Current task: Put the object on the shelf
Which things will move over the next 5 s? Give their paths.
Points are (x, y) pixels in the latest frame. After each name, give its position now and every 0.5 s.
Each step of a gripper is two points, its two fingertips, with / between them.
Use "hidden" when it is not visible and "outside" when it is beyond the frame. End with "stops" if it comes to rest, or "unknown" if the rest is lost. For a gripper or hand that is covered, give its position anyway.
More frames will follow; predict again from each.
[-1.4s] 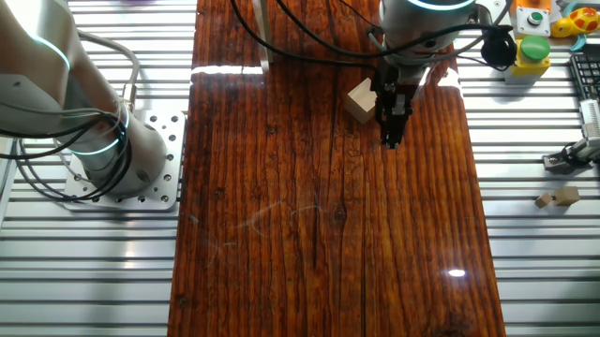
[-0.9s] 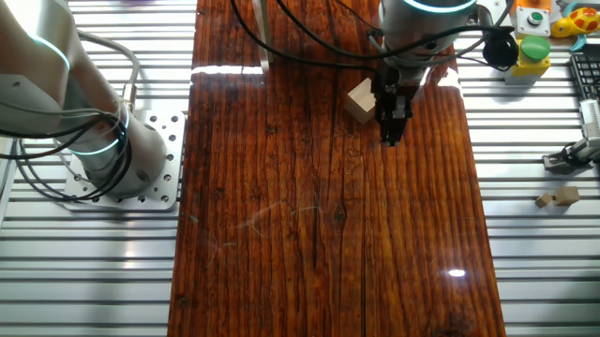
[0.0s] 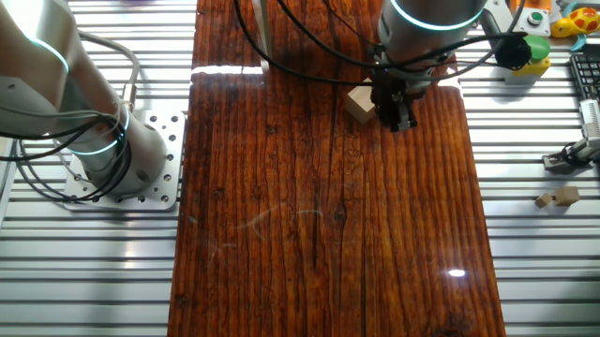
gripper: (381, 120)/(382, 124) (381, 106)/(381, 106) (378, 104)/(378, 104) (375, 107)/(376, 109) (369, 97)/(383, 117) (367, 97)/(386, 119) (364, 92)/(388, 122) (361, 85)/(384, 114) (358, 85)/(379, 113) (356, 85)/(376, 113) (361, 90)/(376, 112)

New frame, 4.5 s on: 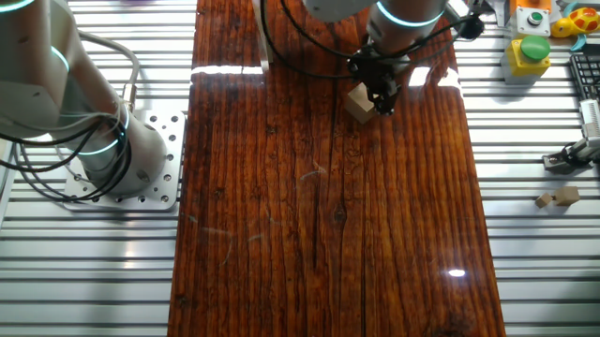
wooden cube: (364, 100) (366, 98) (365, 77) (363, 42) (360, 8) (361, 0) (363, 0) hidden hidden hidden hidden
gripper: (356, 85)/(376, 113) (361, 90)/(376, 112) (363, 68)/(378, 92) (360, 19)/(371, 45) outside/(364, 5) outside outside outside outside stops

